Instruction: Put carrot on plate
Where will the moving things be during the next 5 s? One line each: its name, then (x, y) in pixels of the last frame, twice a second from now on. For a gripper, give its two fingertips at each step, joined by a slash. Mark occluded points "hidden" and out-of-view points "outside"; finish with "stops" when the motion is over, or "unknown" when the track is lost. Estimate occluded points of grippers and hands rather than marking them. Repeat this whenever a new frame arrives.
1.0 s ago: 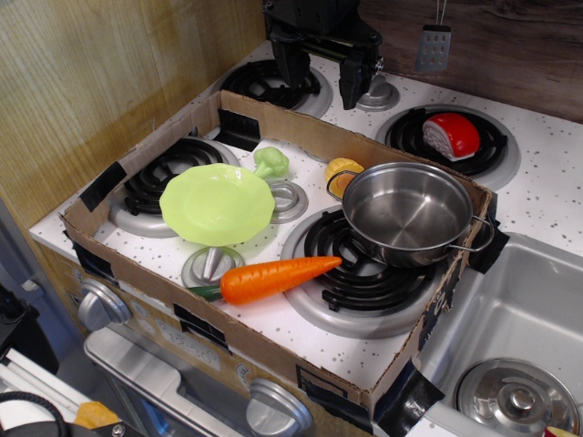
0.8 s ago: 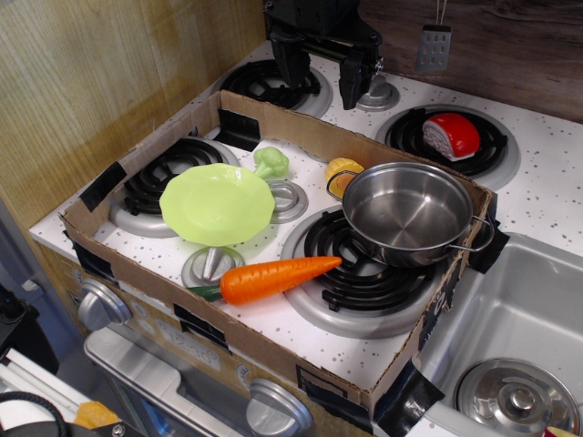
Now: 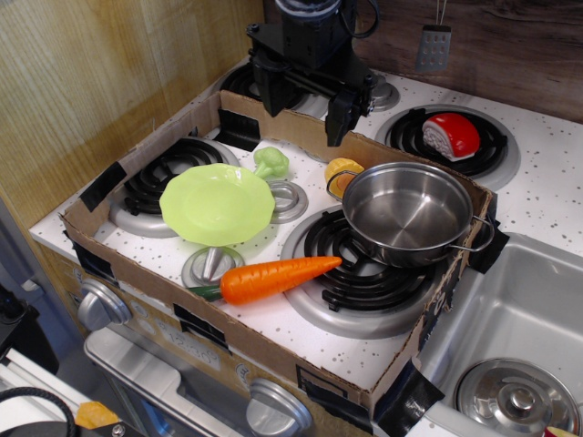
orange toy carrot: (265, 279) (265, 279) (265, 279) (265, 279) (265, 277) (265, 273) (264, 270) (254, 243) (232, 170) (226, 170) (221, 197)
black robot gripper: (274, 115)/(333, 145) (245, 157)/(296, 196) (226, 199)/(264, 247) (227, 230)/(258, 284) (243, 242)/(272, 294) (252, 252)/(278, 298) (260, 262)/(276, 295) (252, 231)/(269, 264) (230, 158)/(246, 189) (223, 157)/(238, 187) (219, 178)/(239, 212)

